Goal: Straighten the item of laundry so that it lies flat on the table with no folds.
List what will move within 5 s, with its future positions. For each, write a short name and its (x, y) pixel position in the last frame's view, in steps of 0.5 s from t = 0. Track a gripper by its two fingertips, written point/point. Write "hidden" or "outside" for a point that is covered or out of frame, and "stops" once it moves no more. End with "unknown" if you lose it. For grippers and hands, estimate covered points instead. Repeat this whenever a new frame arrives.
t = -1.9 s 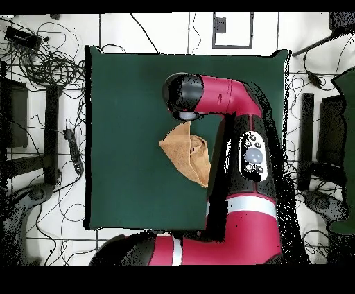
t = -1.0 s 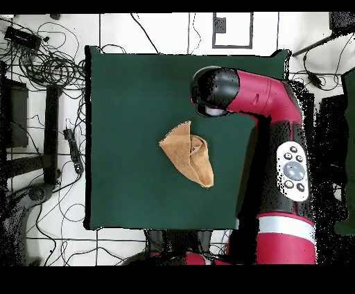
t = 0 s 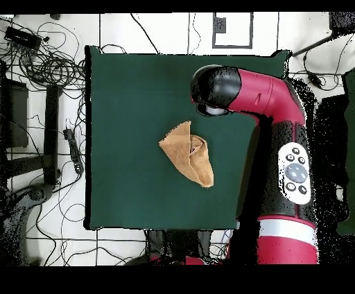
gripper: (212, 96)/(212, 96) (212, 96)/(212, 96) (212, 96)/(212, 96) (212, 96)/(212, 96) (212, 96)/(212, 96) (212, 96)/(212, 96) (212, 96)/(212, 96) (212, 96)/(212, 96) (210, 96)/(210, 96) (199, 95)/(199, 95) (195, 95)/(195, 95)

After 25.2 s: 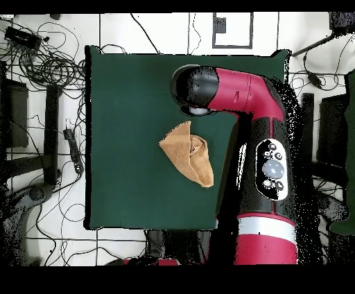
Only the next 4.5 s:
gripper: (199, 96)/(199, 96) (199, 96)/(199, 96) (199, 96)/(199, 96) (199, 96)/(199, 96) (202, 96)/(202, 96) (203, 96)/(203, 96) (202, 96)/(205, 96) (197, 97)/(209, 97) stops

